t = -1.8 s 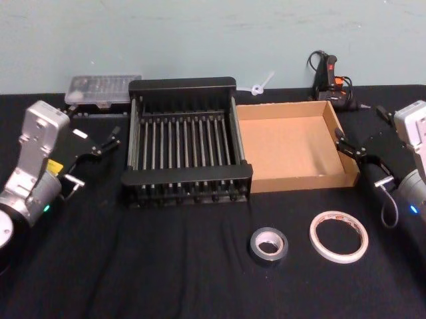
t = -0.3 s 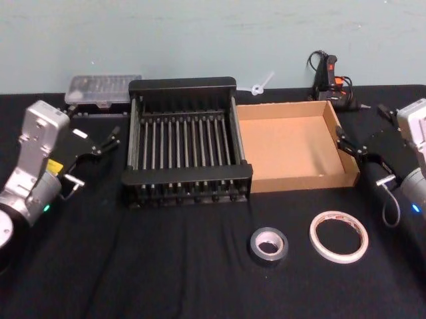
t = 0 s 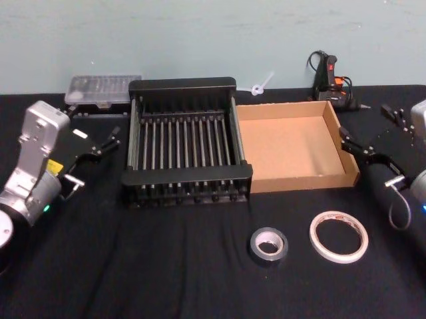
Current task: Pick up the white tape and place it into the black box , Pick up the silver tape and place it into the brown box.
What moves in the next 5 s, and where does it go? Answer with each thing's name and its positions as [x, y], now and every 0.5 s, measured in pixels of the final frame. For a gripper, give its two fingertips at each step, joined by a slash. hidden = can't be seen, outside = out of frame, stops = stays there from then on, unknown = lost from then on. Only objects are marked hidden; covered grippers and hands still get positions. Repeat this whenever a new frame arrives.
robot's right gripper: [342, 128]/[381, 108] [351, 155]/[387, 134] [347, 193]/[380, 170] [341, 216]/[372, 194] [338, 225]/[369, 203] [338, 229]/[368, 208] [338, 230]/[368, 210] [337, 231]/[367, 211] [337, 231]/[367, 211] [341, 227]/[362, 214] [350, 223]/[356, 219]

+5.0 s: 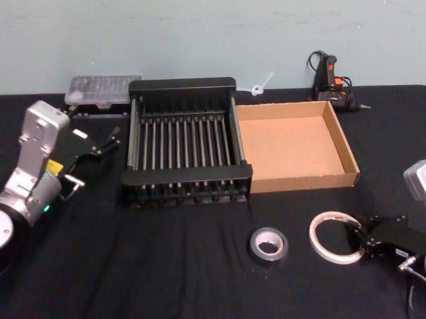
white tape roll: [338, 238] [339, 240] [340, 237] [336, 205] [316, 168] [285, 151] [252, 139] [219, 127] [209, 127] [210, 140] [210, 160]
robot's right gripper: [350, 223]/[356, 219] [352, 222]/[356, 220] [353, 220]/[356, 218] [352, 188]/[355, 186] [332, 149]/[336, 147] [295, 123]/[299, 120] [259, 114]/[262, 112] [230, 109]/[234, 107] [221, 108]/[224, 106] [218, 110]/[226, 104] [211, 115]/[232, 98]

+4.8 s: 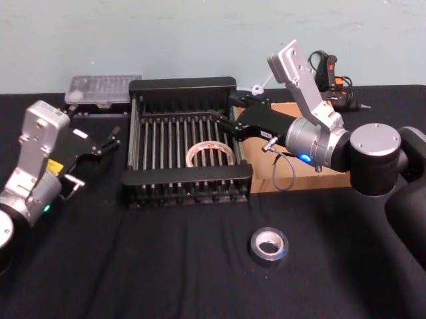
robot's right gripper: [214, 113]/[229, 100] [209, 116]/[237, 94] [235, 114]/[265, 92] [263, 144]/[293, 121] [266, 190]/[294, 165] [267, 219]/[292, 192] [268, 233]/[293, 205] [268, 240]/[291, 212] [267, 243]/[290, 214] stops

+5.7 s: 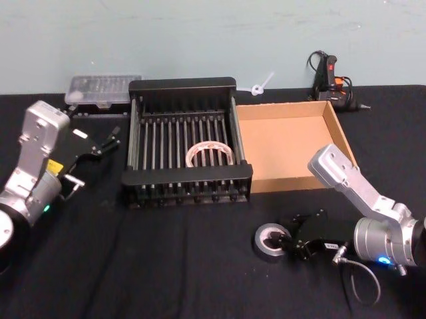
silver tape roll: [273, 243] [279, 223] [285, 203] [292, 183] [296, 161] [301, 138] [301, 139] [300, 146] [299, 152] stops
robot's right gripper: [273, 235]/[281, 224] [276, 232]/[280, 227] [277, 226]/[282, 221] [296, 171]/[301, 167] [309, 132]/[315, 129] [308, 125]/[314, 122] [308, 125]/[314, 122] [306, 126]/[315, 122] [298, 129]/[321, 118] [294, 132]/[326, 116] [296, 128]/[329, 113]

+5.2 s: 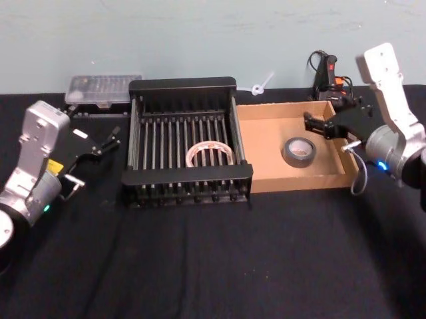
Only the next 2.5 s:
robot's right gripper: [307, 114]/[343, 99] [324, 123]/[364, 106] [328, 145]/[368, 130] stops

